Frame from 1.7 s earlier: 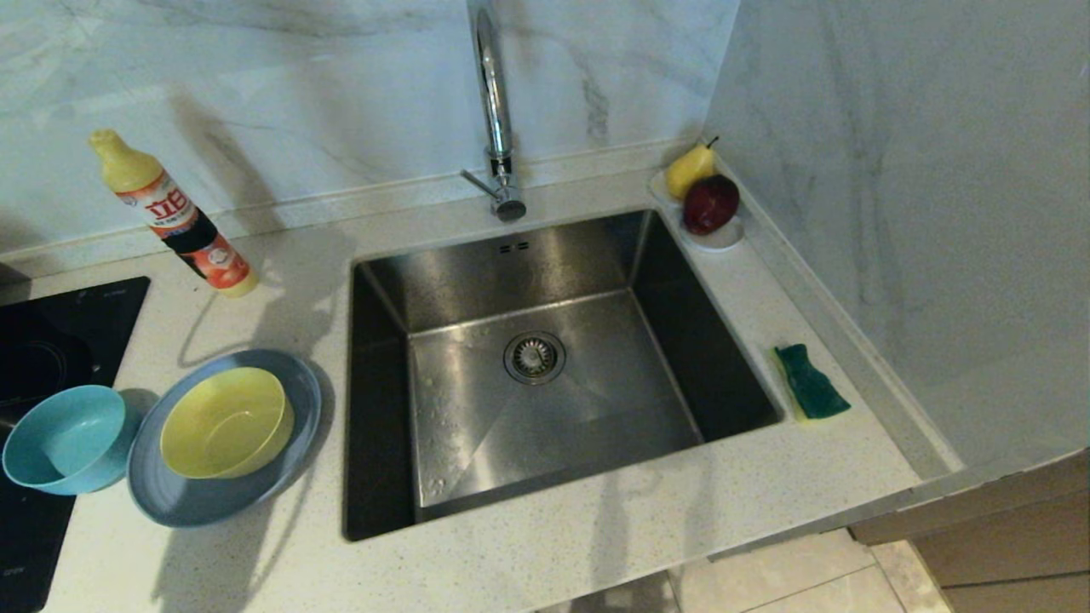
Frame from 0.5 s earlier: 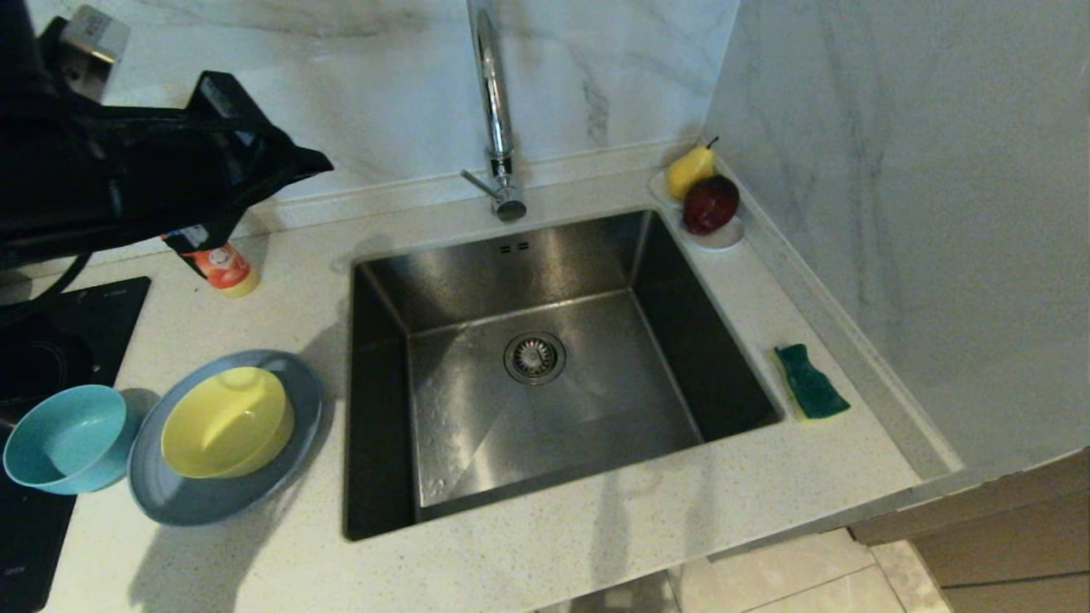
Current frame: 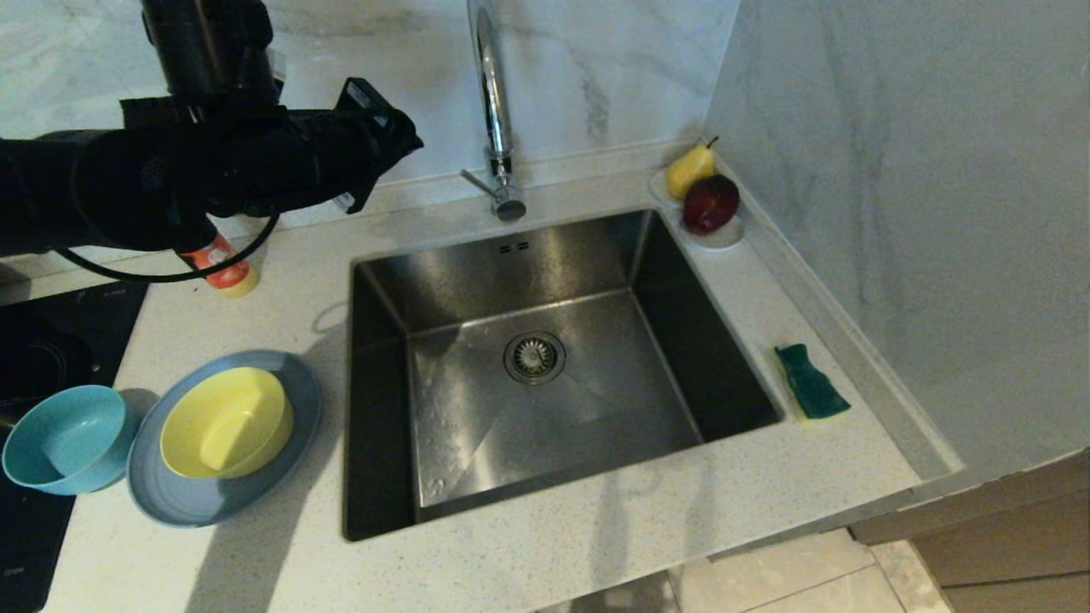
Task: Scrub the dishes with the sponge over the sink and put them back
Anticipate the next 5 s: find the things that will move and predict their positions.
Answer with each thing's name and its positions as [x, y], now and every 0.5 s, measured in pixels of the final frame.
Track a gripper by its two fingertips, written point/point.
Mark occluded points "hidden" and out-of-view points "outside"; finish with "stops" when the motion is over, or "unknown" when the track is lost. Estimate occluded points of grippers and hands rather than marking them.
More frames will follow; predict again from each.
robot's left gripper: [413, 144]/[414, 143] [439, 163]/[439, 162] [442, 163]/[442, 162] [444, 161]/[445, 160] [450, 177]/[451, 176] [448, 172]/[449, 171] [447, 166]/[448, 166] [453, 167]/[453, 166] [459, 173]/[460, 172] [465, 179]/[466, 179] [465, 184]/[465, 183]

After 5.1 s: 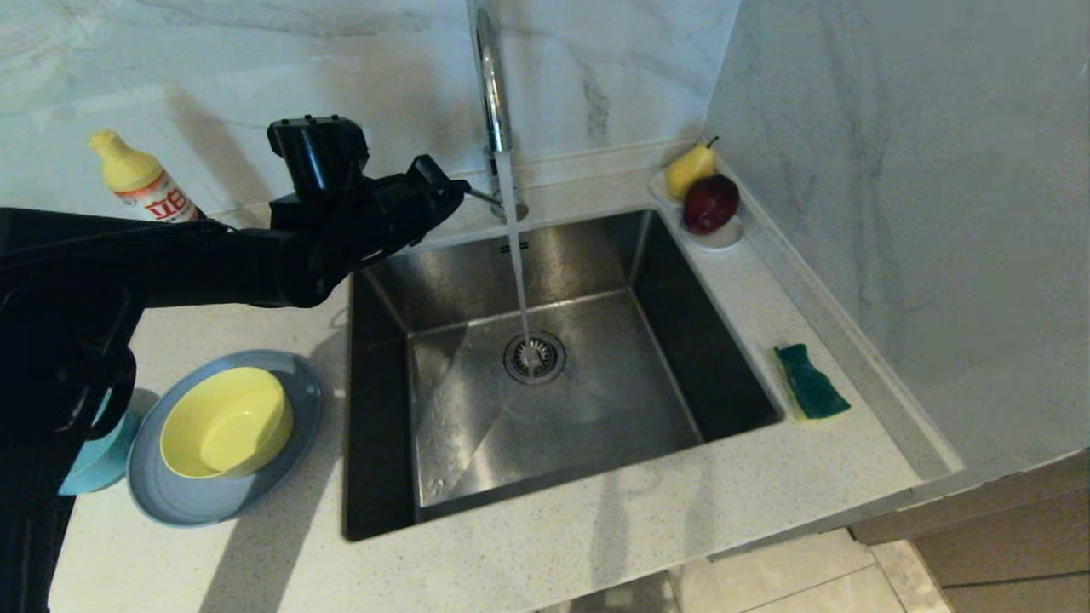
robot's left gripper: [463, 187]/[463, 186] [441, 163]/[441, 162] [351, 68]/[352, 67] [56, 24]/[57, 23] outside outside outside outside outside outside outside

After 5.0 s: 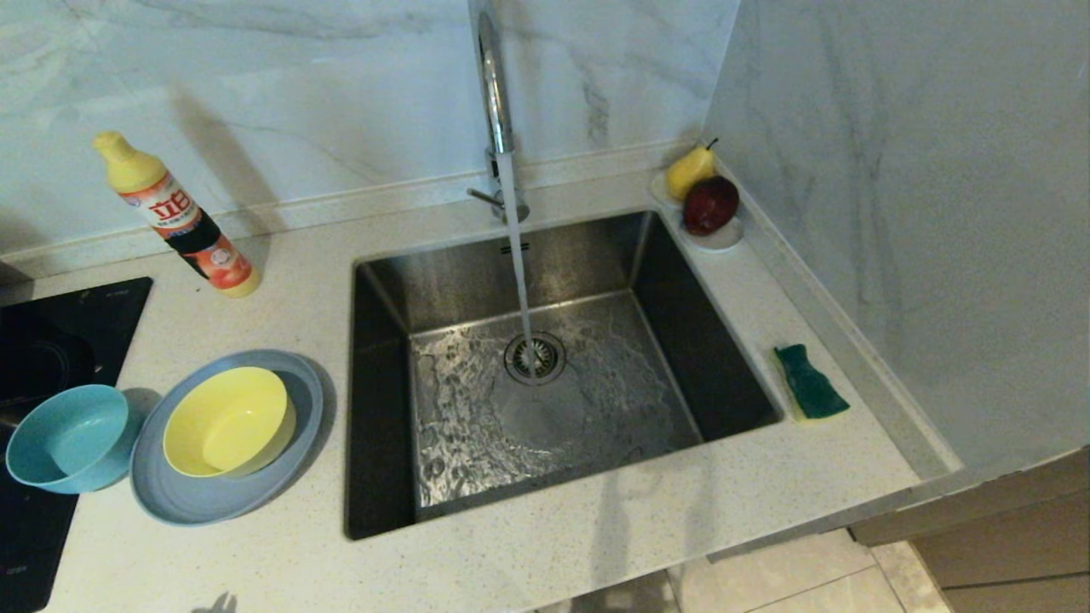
robot's right gripper: outside outside outside outside outside [1018, 403]/[1019, 403] [905, 441]/[911, 438] [842, 463]/[891, 449] [804, 459]/[867, 442] [779, 438]/[846, 421] [768, 423]/[836, 406]

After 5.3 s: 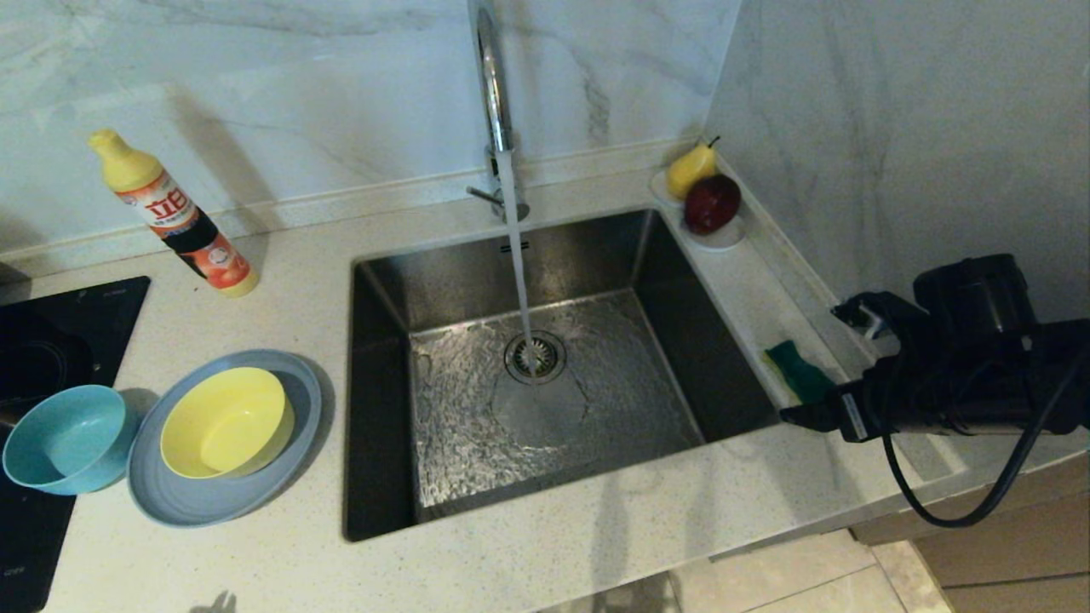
green and yellow sponge: [804, 378] [804, 378] [803, 378] [801, 378] [802, 375] [805, 369] [809, 363] [816, 354] [828, 342] [842, 381] [850, 407]
robot's right gripper: [776, 416]/[844, 395] [774, 407]/[843, 384] [768, 400]/[835, 375] [766, 406]/[831, 378] [769, 409]/[825, 385] [796, 397]/[798, 397] [801, 391]/[802, 390] [813, 373]/[814, 373] [827, 368]/[829, 368] [852, 416]/[853, 416] [861, 443]/[862, 443]

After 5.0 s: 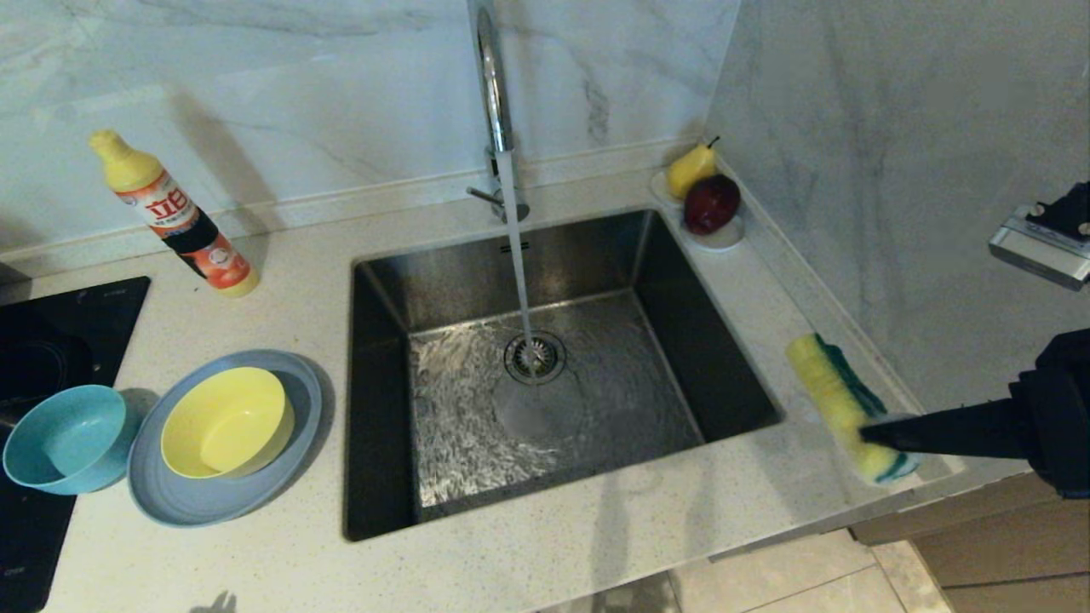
green and yellow sponge: [850, 407] [819, 392] [785, 387] [785, 393] [787, 393] [784, 401] [781, 410] [778, 417] [766, 417] [755, 416] [748, 415]
robot's left gripper: outside outside outside outside outside outside [27, 304]/[29, 304] [37, 316]/[39, 316] outside/[1, 339] outside/[22, 371] outside/[52, 418]
robot's right gripper: [861, 443]/[862, 443] [835, 408]/[836, 408] [793, 415]/[795, 415] [792, 425]/[794, 424] [794, 424]/[796, 423] [796, 418]/[797, 417] [792, 437]/[794, 436] [786, 450]/[787, 449] [759, 436]/[761, 435] [756, 441]/[757, 440] [752, 446]/[754, 445]

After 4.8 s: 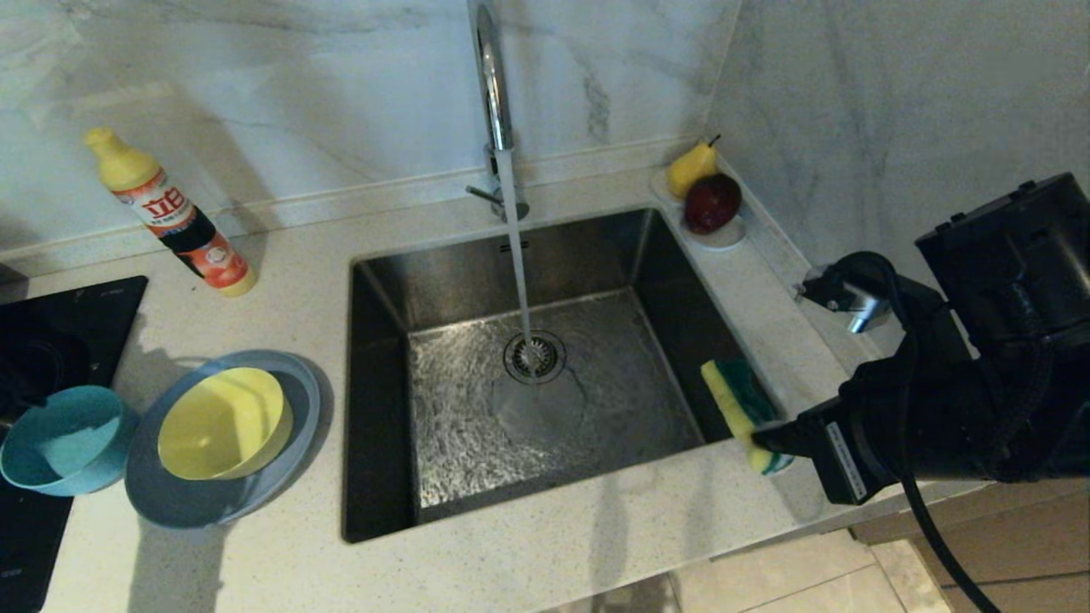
green and yellow sponge: [748, 415] [748, 415] [749, 410] [747, 408] [744, 407] [741, 405] [742, 397] [746, 387] [743, 384] stops
turquoise bowl: [72, 439] [72, 439] [70, 439] [50, 425] [26, 408] [8, 340] [29, 221] [125, 165] [265, 214] [405, 263] [483, 287]
robot's left gripper: outside/[35, 400] outside/[66, 432] outside/[69, 442] outside/[44, 453] outside outside outside [139, 213]/[141, 211] [325, 254]/[327, 252] [412, 295]/[414, 293] [447, 312]/[449, 311]
robot's right gripper: [753, 446]/[754, 445] [753, 445]/[755, 445] [754, 439]/[756, 438] [751, 440]/[753, 439] [751, 436]/[752, 435] [749, 439]/[751, 438] [739, 424]/[741, 423] [752, 413]/[754, 412] [745, 413]/[747, 413] [740, 405]/[742, 405] [737, 416]/[738, 416]

